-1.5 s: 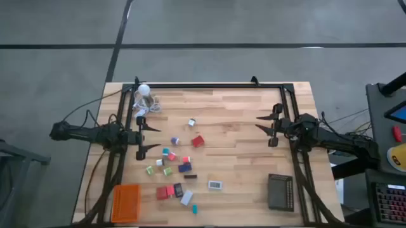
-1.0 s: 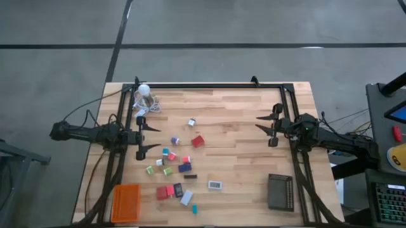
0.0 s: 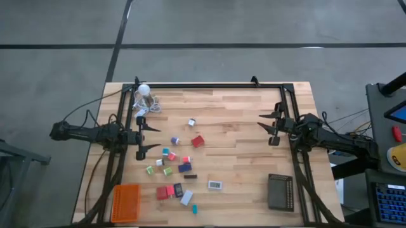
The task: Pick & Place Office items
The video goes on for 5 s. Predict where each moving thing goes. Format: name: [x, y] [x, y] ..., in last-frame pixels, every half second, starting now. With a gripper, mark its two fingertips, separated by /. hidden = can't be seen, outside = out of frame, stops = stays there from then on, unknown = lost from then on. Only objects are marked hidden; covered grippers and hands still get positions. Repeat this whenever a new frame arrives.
robot's left gripper: [161, 132]/[161, 145] [161, 132]/[161, 145] [161, 132]/[161, 145] [161, 132]/[161, 145] [161, 132]/[161, 145] [161, 132]/[161, 145] [161, 132]/[161, 145] [161, 132]/[161, 145] [161, 131]/[160, 144] [162, 128]/[163, 140] [169, 130]/[170, 142]

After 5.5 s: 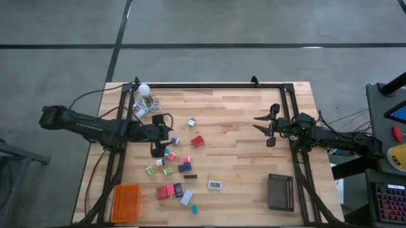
purple and white small cup: [175, 141] [175, 141] [175, 141] [175, 141] [175, 139] [175, 137] [172, 137] [163, 148] [154, 157] hidden hidden
robot's left gripper: [173, 130]/[174, 142] [176, 135]/[175, 146] [176, 137]/[175, 148] [177, 139]/[176, 147] [177, 140]/[177, 145] [179, 136]/[179, 141] [173, 137]/[173, 142] [162, 149]/[164, 154] [153, 157]/[156, 162] [146, 171]/[150, 174] [143, 178]/[148, 182]

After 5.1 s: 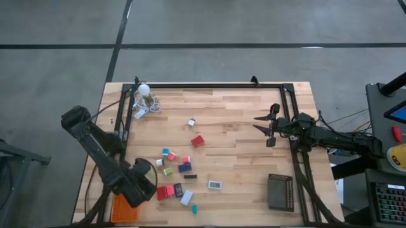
robot's left gripper: [142, 179]/[147, 183] [132, 191]/[138, 194] [125, 200]/[131, 202] [126, 197]/[132, 201] [131, 195]/[135, 200] [133, 195]/[137, 200] [135, 192]/[137, 198] [135, 192]/[139, 199] [135, 192]/[139, 200] [135, 190]/[140, 198] [145, 170]/[150, 176]

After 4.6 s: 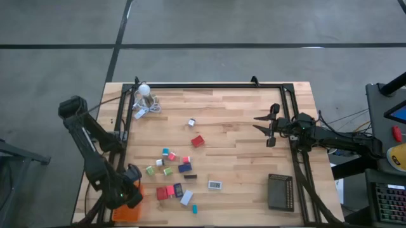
robot's left gripper: [137, 187]/[141, 194] [146, 167]/[152, 172] [144, 170]/[152, 168] [146, 171]/[154, 168] [146, 174]/[154, 171] [146, 173]/[154, 170] [147, 173]/[153, 170] [148, 173]/[153, 171] [146, 172]/[152, 171] [146, 174]/[151, 175] [139, 184]/[143, 187]

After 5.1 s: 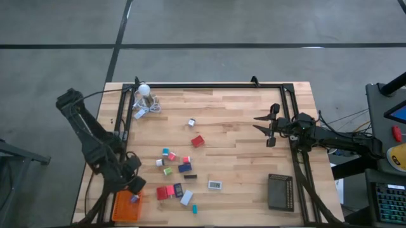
robot's left gripper: [137, 186]/[141, 189] [133, 194]/[135, 197] [133, 191]/[135, 196] [132, 191]/[134, 196] [129, 197]/[130, 202] [127, 196]/[129, 202] [128, 196]/[130, 201] [128, 196]/[130, 201] [128, 196]/[130, 201] [128, 192]/[130, 197] [128, 191]/[131, 197]

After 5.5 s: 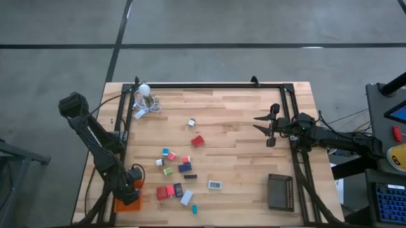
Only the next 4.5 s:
robot's left gripper: [128, 191]/[131, 199] [127, 193]/[131, 201] [126, 195]/[129, 203] [134, 185]/[138, 193] [156, 164]/[159, 174] [160, 150]/[165, 158] [162, 143]/[167, 151] [162, 143]/[167, 152] [163, 148]/[167, 157] [153, 155]/[158, 164]

